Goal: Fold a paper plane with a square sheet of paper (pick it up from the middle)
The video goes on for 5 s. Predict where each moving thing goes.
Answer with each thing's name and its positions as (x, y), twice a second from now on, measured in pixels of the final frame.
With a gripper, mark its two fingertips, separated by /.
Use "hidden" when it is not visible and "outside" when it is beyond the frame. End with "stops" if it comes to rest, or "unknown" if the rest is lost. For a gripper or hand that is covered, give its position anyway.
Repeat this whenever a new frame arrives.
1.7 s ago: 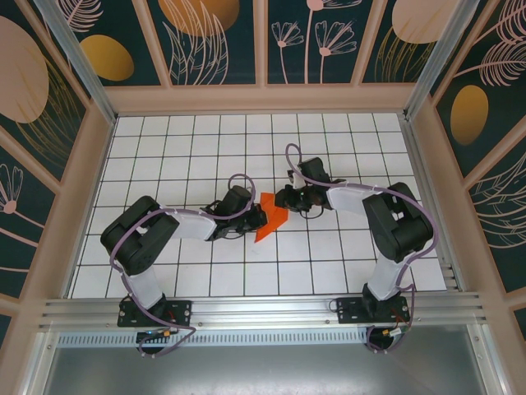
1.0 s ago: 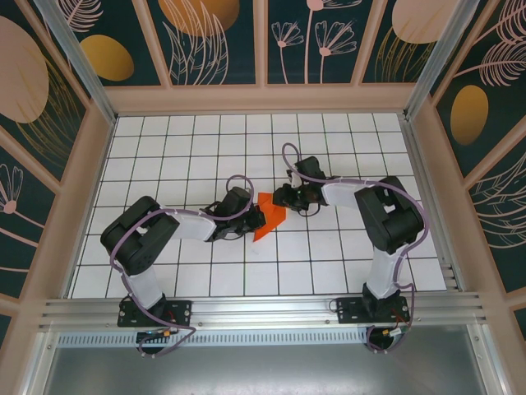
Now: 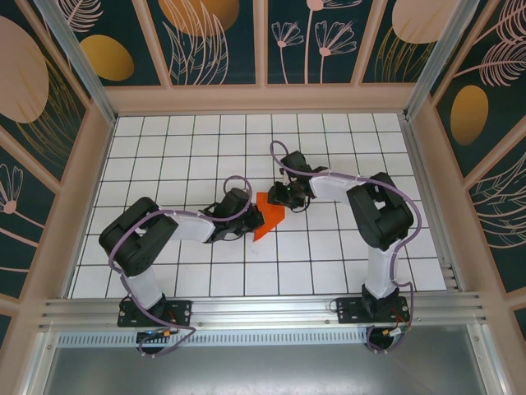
robot's left gripper: (261, 220)/(262, 220) (261, 220)/(261, 220) (261, 220)/(261, 220) (261, 220)/(261, 220) (261, 220)/(261, 220) (261, 220)/(261, 219) (263, 215)/(266, 214) (262, 228)/(266, 226) (257, 229)/(261, 227) (254, 229)/(258, 228) (256, 234)/(258, 234)
robot's right gripper: (272, 202)/(281, 204) (271, 197)/(279, 198) (269, 210)/(271, 210) (277, 191)/(278, 191) (279, 184)/(280, 184) (268, 207)/(269, 208) stops

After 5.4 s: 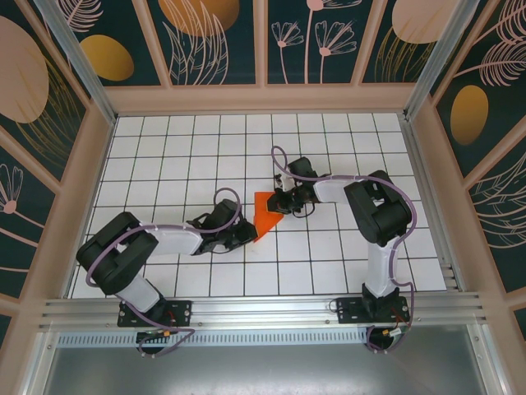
robot's left gripper: (253, 236)/(256, 235) (254, 239)/(258, 237) (254, 240)/(256, 239) (253, 230)/(257, 228) (261, 226)/(262, 226) (258, 235)/(259, 234) (257, 239)/(257, 239) (253, 246)/(253, 246) (258, 228)/(259, 228) (260, 234)/(260, 234) (256, 239)/(257, 238)

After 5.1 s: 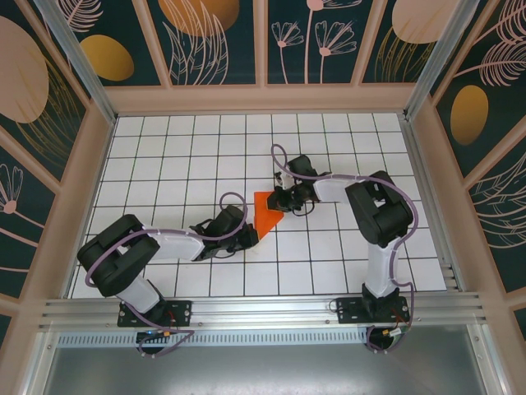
orange folded paper: (267, 212) (267, 212) (267, 212) (267, 212) (267, 212) (268, 212) (267, 212) (267, 212) (266, 211) (266, 210) (266, 194)
robot's left gripper: (256, 238)/(257, 238) (256, 238)/(257, 238) (257, 235)/(258, 235) (258, 237)/(259, 237) (258, 238)/(259, 238) (258, 237)/(261, 237) (241, 209)/(259, 202) (228, 216)/(251, 206) (230, 217)/(251, 205) (233, 218)/(252, 206) (247, 211)/(260, 199)
robot's right gripper: (267, 208)/(269, 208) (259, 222)/(260, 222) (259, 226)/(260, 226) (260, 225)/(261, 225) (266, 209)/(267, 210) (276, 188)/(279, 189) (279, 193)/(288, 197) (270, 201)/(277, 204) (265, 204)/(269, 206) (263, 206)/(264, 207) (268, 183)/(268, 183)

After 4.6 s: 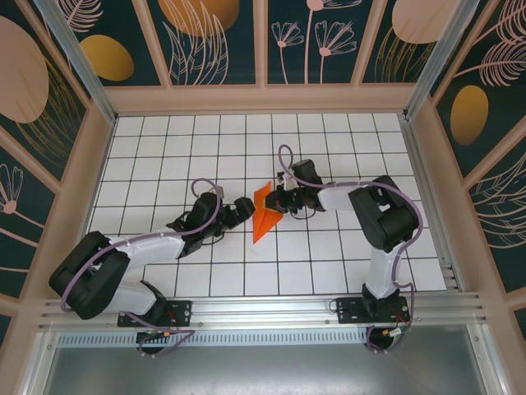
orange folded paper: (266, 210) (266, 191) (266, 189) (248, 181) hidden (258, 200) (258, 203) (258, 205) (259, 208) stops
robot's left gripper: (233, 218)/(252, 206) (251, 208)/(262, 197) (260, 200)/(261, 198) (244, 189)/(245, 189) (225, 191)/(227, 190) (256, 191)/(270, 189) (216, 188)/(239, 176) (196, 203)/(219, 188) (198, 202)/(221, 187) (211, 204)/(231, 190) (216, 203)/(234, 189)
robot's right gripper: (264, 205)/(264, 206) (266, 182)/(267, 182) (266, 185)/(266, 186) (281, 174)/(292, 180) (293, 175)/(310, 181) (297, 178)/(314, 184) (259, 201)/(270, 202) (248, 200)/(257, 200) (262, 219)/(270, 215) (271, 218)/(281, 219) (271, 219)/(280, 220)

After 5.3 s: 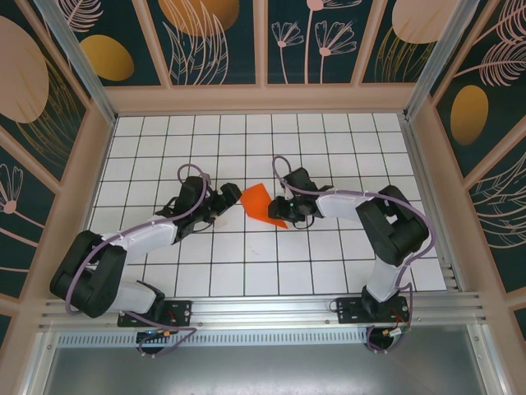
orange folded paper: (261, 205) (261, 204) (261, 203) (261, 203) (264, 202) (267, 201) (267, 200) (266, 200) (263, 202) (255, 207) (251, 211)
robot's left gripper: (223, 206)/(239, 193) (243, 217)/(254, 207) (248, 213)/(259, 201) (248, 214)/(261, 202) (252, 210)/(259, 204) (258, 205)/(258, 204) (258, 205)/(258, 204) (257, 205)/(257, 204) (257, 203)/(257, 203) (236, 190)/(242, 184) (228, 206)/(233, 201)
robot's right gripper: (271, 214)/(279, 216) (273, 213)/(279, 214) (273, 213)/(279, 214) (273, 213)/(279, 214) (273, 212)/(279, 214) (274, 207)/(284, 208) (271, 215)/(282, 206) (265, 216)/(274, 204) (268, 212)/(270, 208) (264, 215)/(264, 215) (255, 218)/(255, 218)

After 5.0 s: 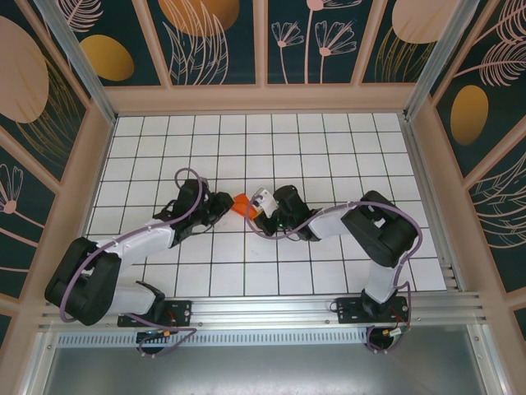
orange folded paper: (251, 211) (250, 214) (249, 215) (249, 216) (249, 216) (247, 222) stops
robot's left gripper: (228, 206)/(232, 201) (241, 215)/(243, 213) (243, 214)/(245, 212) (243, 214)/(244, 213) (243, 214)/(244, 213) (240, 211)/(243, 209) (237, 216)/(239, 214) (236, 221)/(238, 219) stops
robot's right gripper: (255, 218)/(255, 218) (253, 224)/(254, 222) (249, 225)/(253, 222) (251, 222)/(256, 219) (249, 221)/(253, 218) (250, 224)/(250, 223) (249, 228)/(249, 227) (246, 227)/(247, 227) (246, 227)/(247, 226) (246, 228)/(249, 227) (252, 230)/(255, 229)

